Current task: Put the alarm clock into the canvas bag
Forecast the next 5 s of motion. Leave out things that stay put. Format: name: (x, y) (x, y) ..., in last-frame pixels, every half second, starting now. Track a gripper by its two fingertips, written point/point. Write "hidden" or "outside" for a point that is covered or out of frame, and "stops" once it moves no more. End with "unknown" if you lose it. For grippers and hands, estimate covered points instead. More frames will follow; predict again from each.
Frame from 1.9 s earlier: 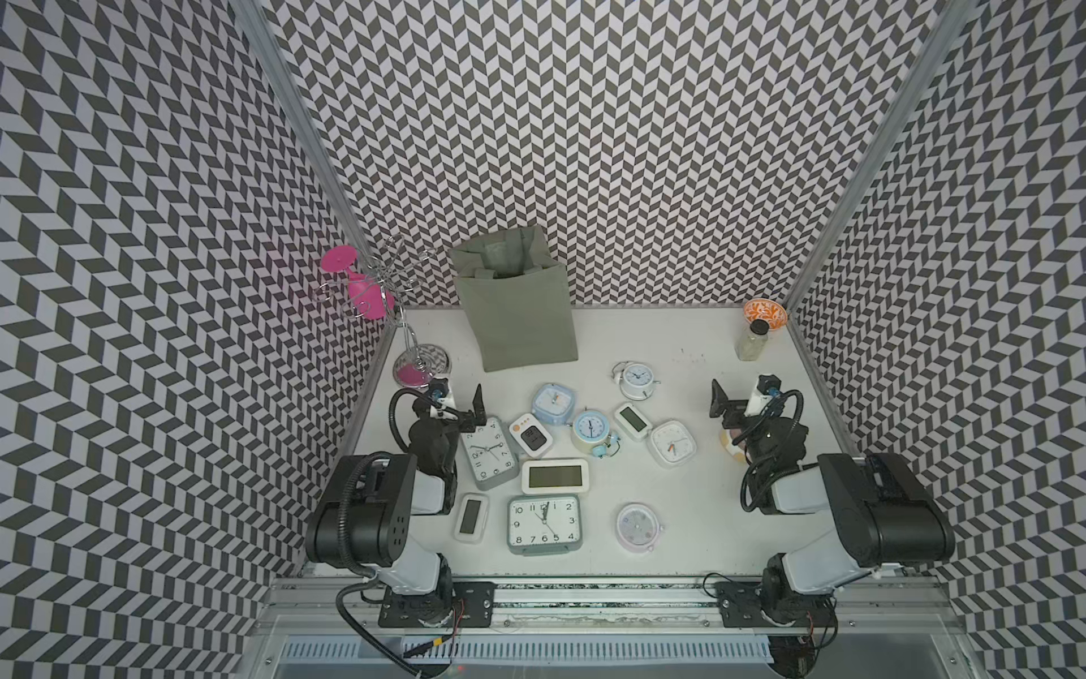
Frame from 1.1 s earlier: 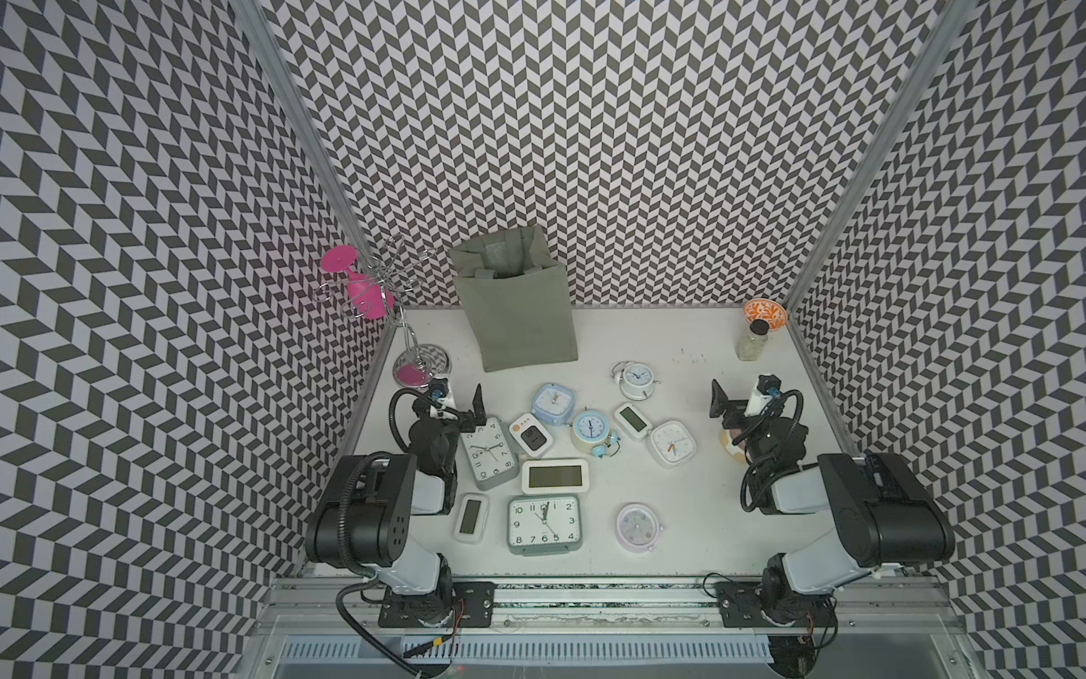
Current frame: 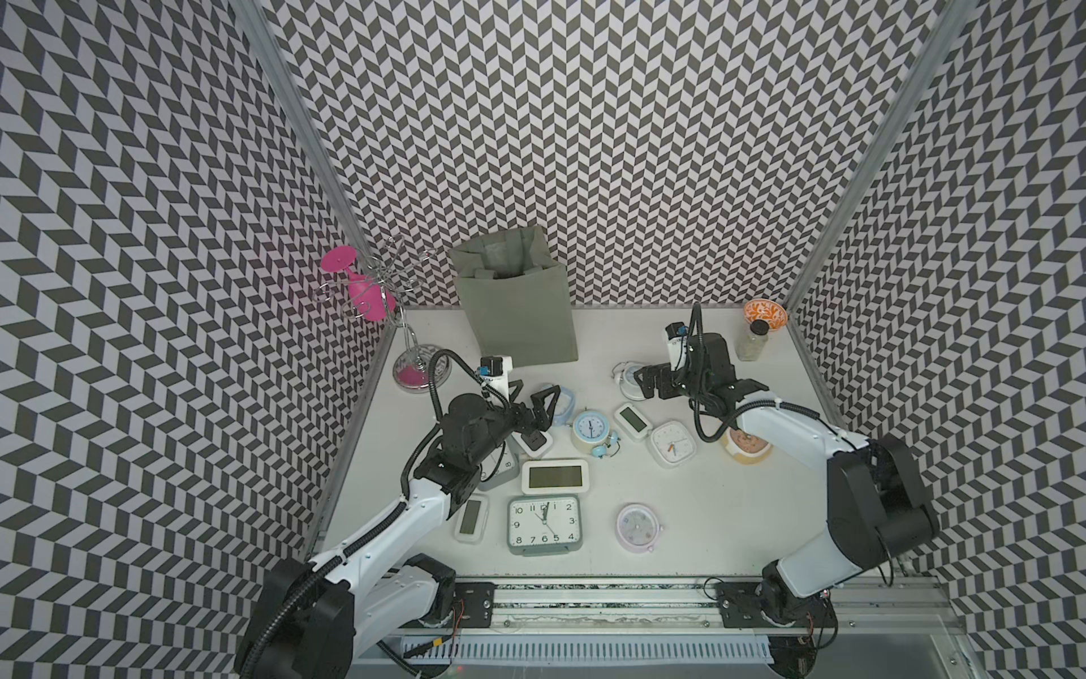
white twin-bell alarm clock: (635, 379) (635, 379) (635, 379) (635, 379) (640, 374) (649, 349) (650, 355) (650, 355) (650, 356) (696, 333) (740, 321)
green canvas bag: (514, 299) (514, 299) (514, 299) (514, 299) (514, 299) (514, 299) (514, 299) (516, 299) (519, 299) (587, 314) (623, 334)
robot's left gripper: (524, 382)/(559, 388) (541, 398)/(572, 407) (541, 398)/(572, 407) (541, 398)/(572, 408) (535, 397)/(567, 404) (490, 309)/(535, 307) (531, 260)/(570, 285) (529, 256)/(557, 287) (552, 287)/(554, 290) (614, 300)/(615, 302) (638, 285)/(656, 323)
robot's right gripper: (634, 375)/(670, 367) (625, 374)/(661, 368) (623, 378)/(658, 369) (624, 381)/(654, 372) (630, 384)/(656, 376) (640, 349)/(668, 341) (643, 358)/(671, 350) (642, 359)/(669, 351) (642, 360)/(669, 352) (683, 333)/(715, 331) (723, 317)/(757, 320)

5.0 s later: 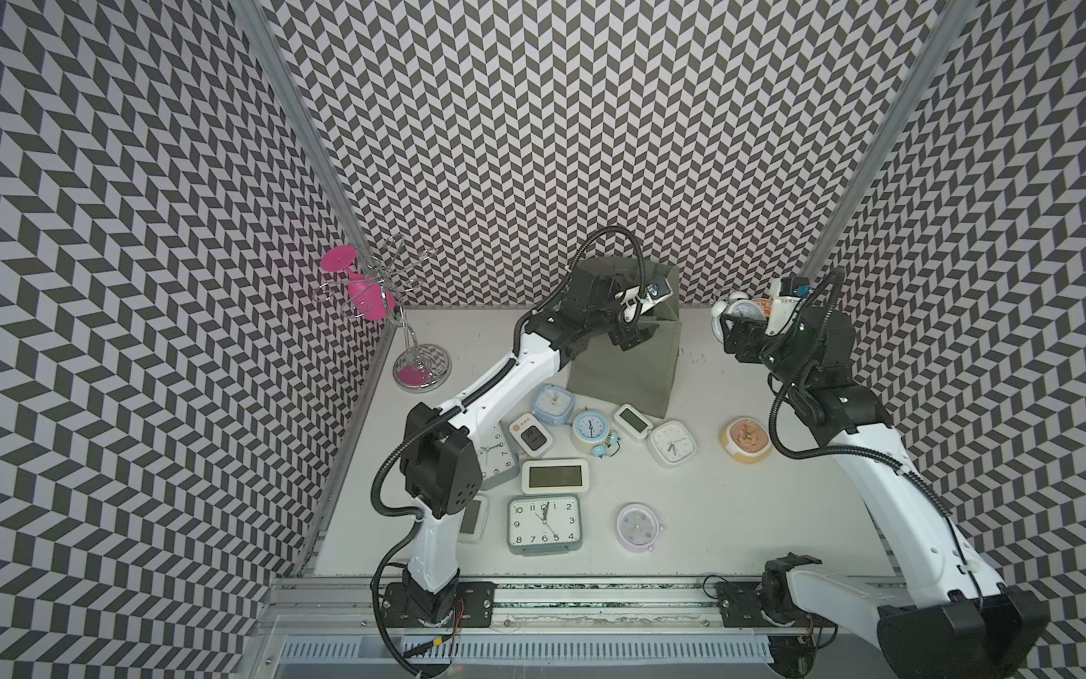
white twin-bell alarm clock: (740, 321) (710, 293) (688, 280) (683, 279) (675, 281) (678, 289) (674, 303) (657, 323) (640, 325) (623, 327) (609, 329)
green canvas bag: (623, 334) (623, 333) (623, 333) (623, 333) (623, 333) (599, 327) (589, 322) (603, 321) stops
robot's left gripper: (638, 285)/(656, 323) (549, 225)/(588, 240) (567, 277)/(599, 286) (574, 279)/(601, 291) (591, 295)/(593, 296) (579, 250)/(580, 250) (592, 255)/(593, 256) (603, 263)/(604, 264) (607, 264)/(609, 265) (614, 262)/(616, 263) (617, 265)/(618, 266)
robot's right gripper: (723, 317)/(757, 320) (697, 286)/(730, 285) (672, 279)/(705, 275) (669, 278)/(701, 273) (659, 282)/(692, 276) (668, 279)/(702, 272) (653, 319)/(681, 310) (644, 325)/(670, 317) (623, 331)/(651, 323) (606, 330)/(632, 319) (588, 328)/(612, 317)

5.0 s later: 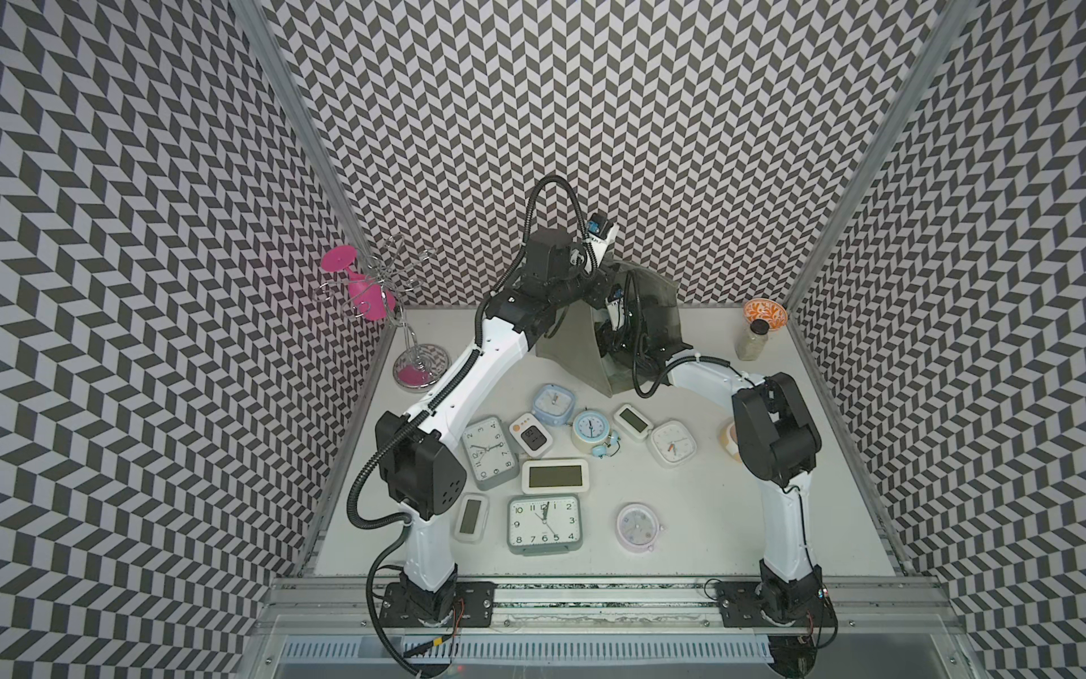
robot's left gripper: (617, 265)/(618, 266) (605, 261)/(606, 261) (598, 270)/(599, 270) stops
robot's right gripper: (588, 328)/(612, 317) (587, 330)/(620, 316) (633, 326)/(667, 318) (667, 345)/(693, 343) (668, 348)/(686, 350) (650, 344)/(664, 346) (648, 328)/(659, 326) (682, 299)/(697, 296) (740, 284)/(753, 294) (720, 320)/(737, 319) (658, 323)/(676, 319)

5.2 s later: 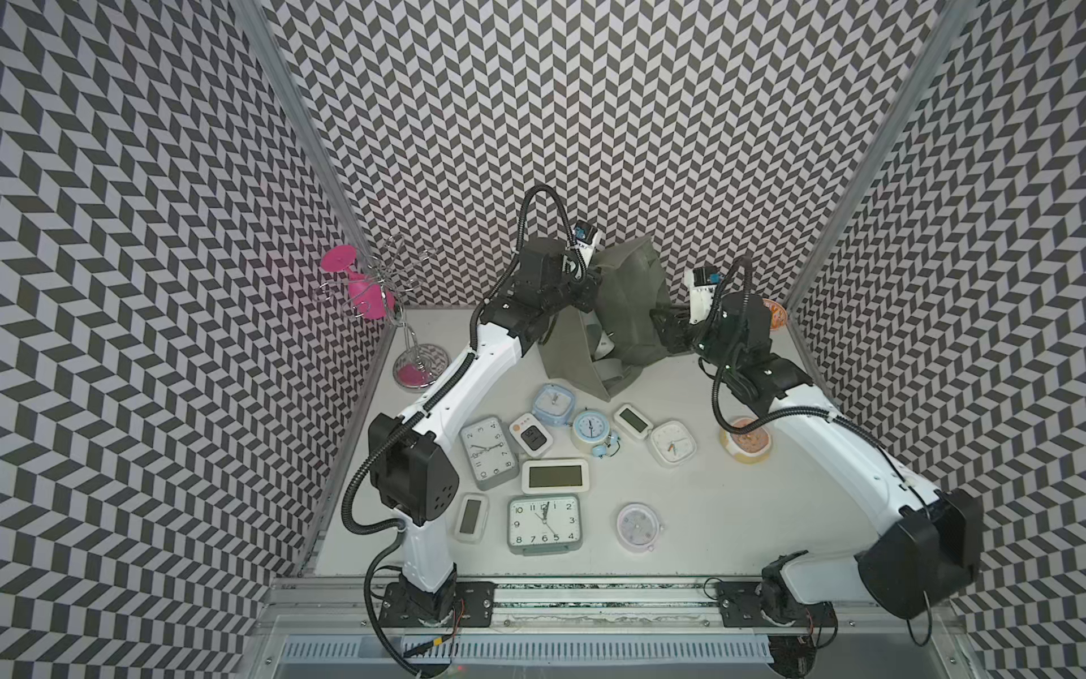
white twin-bell alarm clock: (601, 343) (601, 343) (601, 343) (611, 350) (613, 351) (613, 351) (613, 351) (613, 351) (614, 353) stops
robot's left gripper: (598, 270)/(600, 271) (599, 270)/(600, 271) (599, 270)/(600, 271) (597, 267)/(598, 268) (596, 266)/(597, 267) (598, 261)/(600, 262) (598, 262)/(600, 263) (598, 262)/(600, 263) (595, 261)/(596, 262) (547, 239)/(575, 249) (564, 303)/(592, 320)
robot's right gripper: (652, 312)/(669, 309) (644, 300)/(663, 299) (649, 299)/(653, 299) (708, 284)/(709, 284) (703, 301)/(708, 300) (724, 298)/(749, 296) (695, 328)/(714, 322) (672, 324)/(687, 321) (667, 306)/(673, 305) (648, 297)/(649, 296) (653, 302)/(655, 302)

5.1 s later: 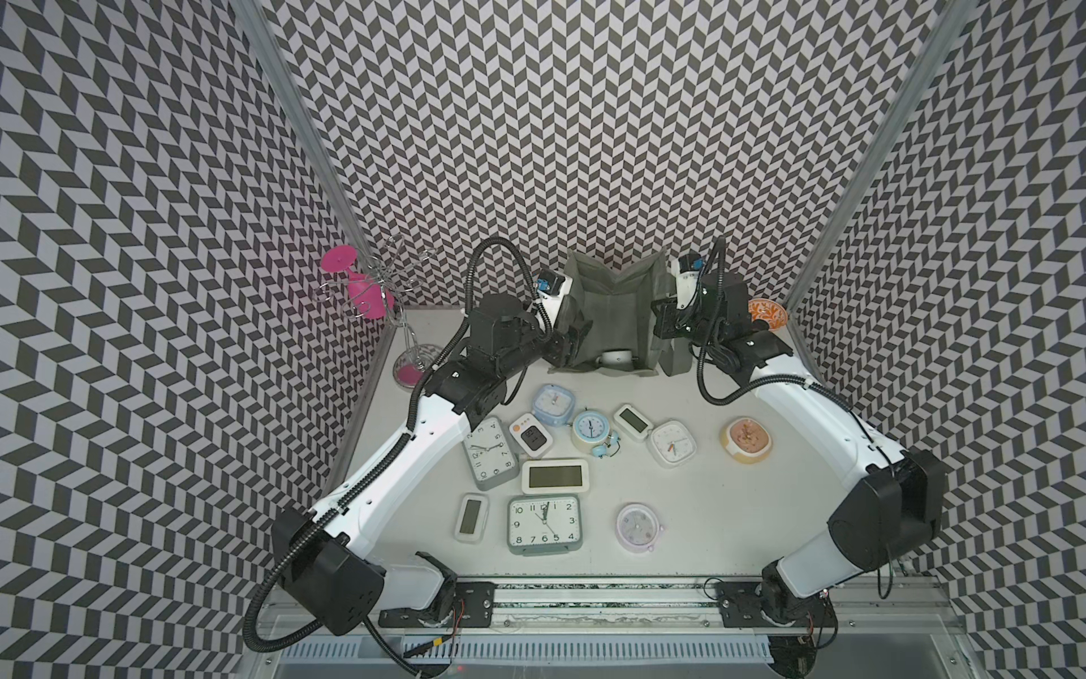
white twin-bell alarm clock: (616, 360) (616, 360) (616, 360) (616, 360) hidden (594, 348) hidden hidden hidden hidden hidden
green canvas bag: (618, 316) (618, 316) (618, 316) (618, 316) (594, 324) (601, 310) (600, 303) (596, 303) (590, 305) stops
robot's left gripper: (563, 307)/(591, 322) (572, 312)/(601, 317) (574, 313)/(595, 315) (586, 300)/(587, 300) (520, 286)/(521, 286) (558, 279)/(558, 279) (581, 265)/(581, 265) (581, 250)/(581, 250) stops
robot's right gripper: (654, 303)/(655, 303) (654, 305)/(655, 305) (653, 307)/(655, 307) (654, 307)/(655, 306) (656, 306)/(657, 306) (656, 282)/(657, 282) (654, 277)/(676, 273) (624, 285)/(644, 269) (596, 294)/(611, 280) (586, 291)/(594, 279) (589, 286)/(589, 285)

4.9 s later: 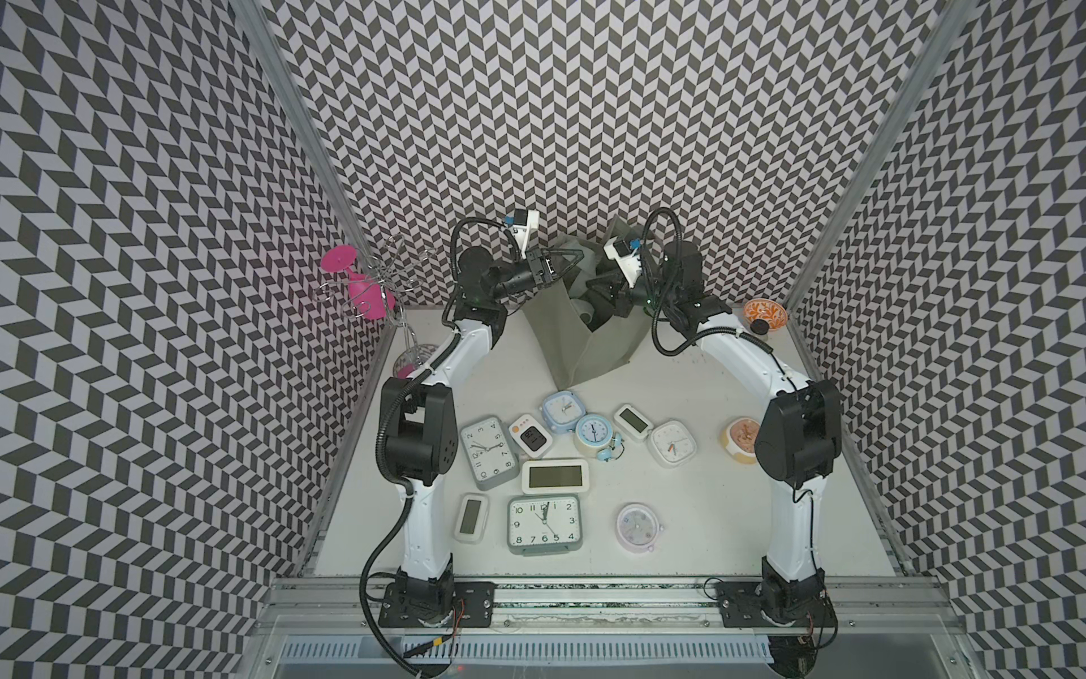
robot's left gripper: (582, 253)/(583, 253) (564, 257)/(570, 258) (563, 268)/(577, 279) (582, 274)/(595, 287) (593, 265)/(609, 280) (599, 269)/(600, 269) (595, 272)/(596, 272) (558, 269)/(559, 270) (515, 295)/(515, 295) (488, 329)/(504, 326) (482, 267)/(510, 266)
robot's right gripper: (587, 283)/(587, 282) (617, 268)/(618, 267) (599, 261)/(601, 260) (592, 271)/(593, 270) (594, 271)/(596, 270) (593, 271)/(594, 271) (641, 296)/(668, 288) (641, 297)/(666, 293) (618, 284)/(644, 282) (611, 289)/(639, 288) (619, 288)/(651, 285)

